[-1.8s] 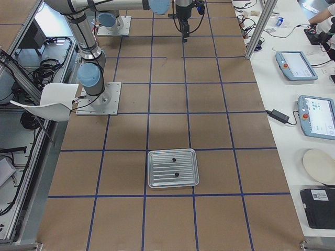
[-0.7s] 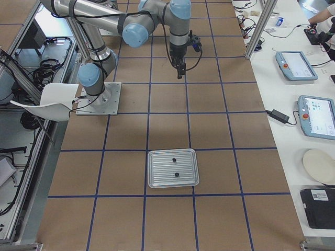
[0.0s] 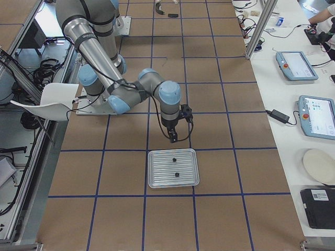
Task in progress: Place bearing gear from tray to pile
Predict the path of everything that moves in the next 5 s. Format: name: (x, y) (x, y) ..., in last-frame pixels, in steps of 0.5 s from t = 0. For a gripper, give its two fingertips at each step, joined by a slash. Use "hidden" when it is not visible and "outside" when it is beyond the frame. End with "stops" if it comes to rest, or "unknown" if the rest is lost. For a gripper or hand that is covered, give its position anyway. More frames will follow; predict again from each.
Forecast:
small black bearing gear: (174, 159) hidden hidden hidden hidden hidden (195, 100) (185, 75) (174, 48) (173, 49) (172, 50)
robot's right gripper: (167, 126)/(172, 141) (170, 147)/(176, 162) (171, 153)/(179, 167) (171, 154)/(178, 166) (174, 160)/(177, 164) (180, 146)/(182, 150) (194, 101)/(196, 104) (190, 62)/(191, 65) (174, 46)/(174, 48) (168, 44)/(168, 47) (179, 43)/(176, 52)

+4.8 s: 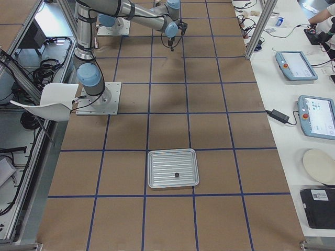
small black bearing gear: (172, 50) hidden hidden hidden hidden (172, 50) (172, 50) (175, 40) (178, 26) (182, 14) hidden
robot's left gripper: outside outside/(177, 2) (179, 8)/(178, 15) (180, 26)/(179, 34) (178, 38)/(177, 46) (176, 42)/(174, 49) (173, 45)/(172, 50) (174, 46)/(173, 48) (179, 33)/(179, 34) (181, 10)/(181, 12) outside/(174, 0)
robot's right gripper: (173, 42)/(171, 48) (188, 53)/(185, 63) (192, 80)/(192, 91) (184, 113)/(185, 126) (173, 146)/(176, 162) (176, 163)/(180, 178) (176, 166)/(180, 179) (176, 168)/(178, 177) (176, 170)/(178, 177) (176, 171)/(178, 178) (177, 173)/(178, 177)

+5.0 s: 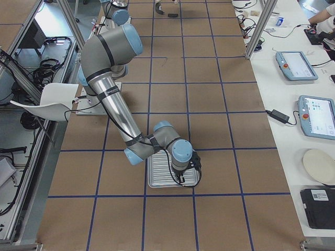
small black bearing gear: hidden hidden hidden (191, 90) (184, 79) (177, 66) (170, 54) stops
robot's left gripper: outside/(174, 0) outside/(170, 1) (170, 3)/(170, 4) (171, 2)/(171, 5) outside/(175, 2) outside outside outside/(186, 5) (185, 14)/(184, 21) (179, 31)/(179, 37) (173, 43)/(173, 50)
robot's right gripper: (177, 173)/(178, 177) (180, 169)/(181, 173) (194, 127)/(195, 131) (191, 88)/(191, 91) (178, 60)/(178, 63) (168, 49)/(168, 51) (170, 45)/(170, 49) (187, 44)/(189, 53) (183, 36)/(186, 46) (181, 28)/(182, 38) (180, 34)/(181, 44)

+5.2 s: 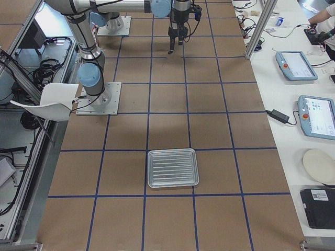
robot's left gripper: (171, 45)/(171, 52) (169, 47)/(169, 53) (169, 49)/(169, 53) (171, 49)/(170, 51) (180, 33)/(180, 35) (182, 8)/(182, 9) outside outside/(173, 0) (172, 4)/(172, 5) (170, 6)/(170, 7) (169, 5)/(169, 7)

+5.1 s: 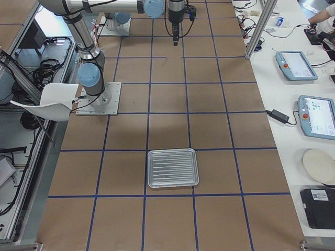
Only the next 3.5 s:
robot's left gripper: (169, 5)/(169, 7) (170, 2)/(170, 6) outside/(174, 3) outside outside outside outside outside

